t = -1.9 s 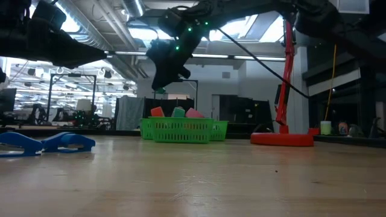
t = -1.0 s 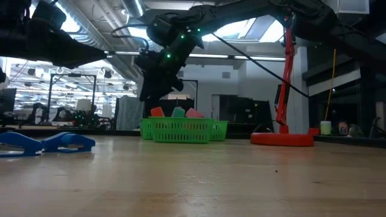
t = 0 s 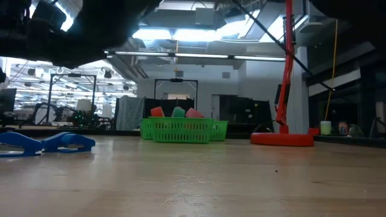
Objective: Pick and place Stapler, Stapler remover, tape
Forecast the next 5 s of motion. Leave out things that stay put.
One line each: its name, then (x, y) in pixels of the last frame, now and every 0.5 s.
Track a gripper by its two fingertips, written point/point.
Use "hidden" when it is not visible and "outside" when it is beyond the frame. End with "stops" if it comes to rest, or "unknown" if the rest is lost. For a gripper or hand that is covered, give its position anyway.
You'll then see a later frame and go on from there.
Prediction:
small blue stapler: (74, 143) (74, 143) (74, 143) (87, 145) (104, 139) (119, 86) (133, 77) (148, 82) (162, 87) hidden hidden
blue staple remover: (57, 142) (57, 142) (57, 143) (26, 135) (52, 136) (60, 137) stops
robot's right gripper: (62, 54)/(68, 59) (58, 76)/(58, 74) (69, 141)/(68, 134) (72, 157)/(71, 152) (82, 151)/(82, 150) (102, 84)/(102, 85) (124, 50)/(124, 53) (139, 63)/(141, 65) (153, 86)/(156, 87) (150, 98)/(158, 101) (170, 104)/(180, 112)

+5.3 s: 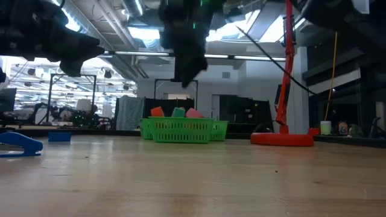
robot's left gripper: (103, 51)/(100, 43) (103, 51)/(100, 44) (102, 56)/(98, 48) (102, 57)/(99, 49) (106, 42)/(103, 34) (124, 45)/(124, 38) (131, 50)/(133, 44) (105, 65)/(107, 61) (99, 71)/(101, 68) (102, 71)/(103, 68) (74, 95)/(76, 96)
robot's right gripper: (177, 84)/(184, 90) (182, 34)/(183, 47) (198, 24)/(197, 39) (242, 48)/(242, 61) (276, 40)/(266, 57) (293, 36)/(282, 47) (290, 48)/(284, 56) (301, 66)/(288, 77) (306, 50)/(290, 61) (302, 76)/(292, 84) (302, 77)/(291, 83)

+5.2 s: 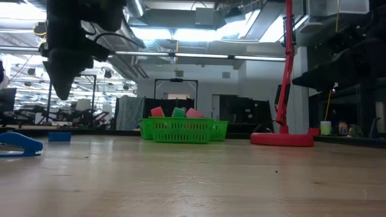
blue staple remover: (60, 137) (60, 137) (63, 136) (64, 136) (65, 136) (65, 136) (71, 136) (78, 136) (100, 138) stops
robot's left gripper: (63, 96)/(66, 98) (68, 102)/(74, 104) (51, 133)/(58, 138) (53, 134)/(59, 137) (77, 118)/(79, 121) (69, 124)/(75, 125) (56, 136)/(68, 136) (76, 136)/(89, 133) (115, 125)/(124, 117) (111, 125)/(114, 123) (107, 129)/(106, 131)

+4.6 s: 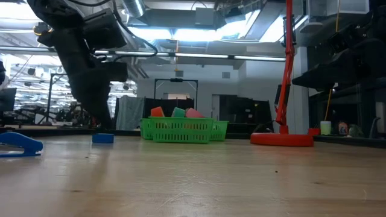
blue staple remover: (103, 138) (103, 138) (104, 139) (141, 113) hidden hidden hidden hidden hidden hidden hidden
robot's left gripper: (108, 126)/(111, 125) (104, 134)/(103, 137) (104, 139)/(104, 141) (140, 110)/(142, 110) (153, 91)/(156, 91) (149, 92)/(156, 91) (159, 94)/(166, 88) (124, 98)/(126, 89) (70, 112)/(69, 103) (57, 111)/(54, 100) (38, 152)/(28, 151)

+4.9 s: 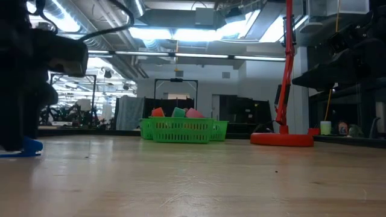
blue stapler: (17, 145) (24, 145) (89, 122) (156, 91) hidden hidden hidden hidden hidden hidden hidden
green basket with colored blocks: (182, 130) (182, 130) (182, 130) (182, 130) (182, 130) (182, 130) (180, 130) (172, 130) (168, 130) stops
robot's left gripper: (40, 144)/(33, 140) (39, 143)/(34, 142) (106, 120)/(104, 118) (170, 82)/(172, 82) (158, 89)/(162, 90) (159, 93)/(164, 92) (145, 116)/(148, 116) (123, 88)/(123, 83) (110, 67)/(107, 62) (99, 47)/(95, 41) (99, 52)/(95, 46)

